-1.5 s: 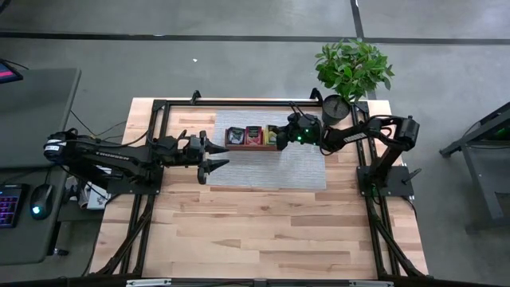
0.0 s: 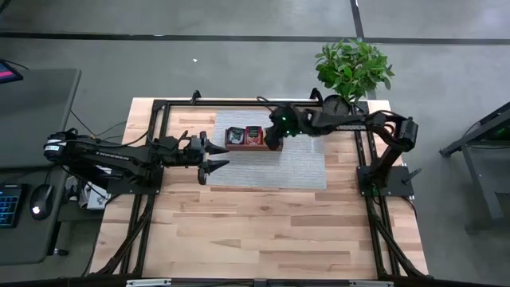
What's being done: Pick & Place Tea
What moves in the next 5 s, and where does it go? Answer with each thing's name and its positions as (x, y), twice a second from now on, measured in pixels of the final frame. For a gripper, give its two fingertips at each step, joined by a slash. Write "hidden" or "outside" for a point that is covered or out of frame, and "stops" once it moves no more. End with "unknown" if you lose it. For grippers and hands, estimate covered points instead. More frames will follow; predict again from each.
robot's left gripper: (229, 151)/(230, 161) (229, 152)/(230, 162) (230, 153)/(230, 163) (230, 153)/(229, 163) (230, 155)/(229, 165) (230, 156)/(229, 167) (230, 157)/(229, 167) (230, 159)/(229, 169) (214, 152)/(213, 164) (196, 145)/(197, 156) (198, 143)/(200, 152)
robot's right gripper: (267, 129)/(267, 129) (269, 138)/(269, 138) (274, 142)/(274, 142) (273, 142)/(273, 142) (274, 140)/(274, 140) (274, 139)/(274, 139) (275, 138)/(275, 138) (275, 139)/(275, 139) (281, 153)/(281, 153) (301, 150)/(301, 150) (321, 145)/(321, 145)

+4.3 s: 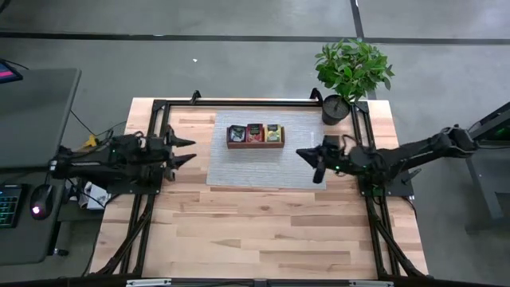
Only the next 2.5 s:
robot's left gripper: (197, 143)/(198, 154) (198, 142)/(199, 152) (198, 141)/(200, 150) (199, 143)/(201, 149) (202, 154)/(203, 162) (202, 153)/(203, 161)
robot's right gripper: (295, 151)/(295, 151) (315, 147)/(315, 147) (323, 142)/(323, 142) (317, 157)/(317, 157) (316, 164)/(316, 164) (316, 164)/(316, 164)

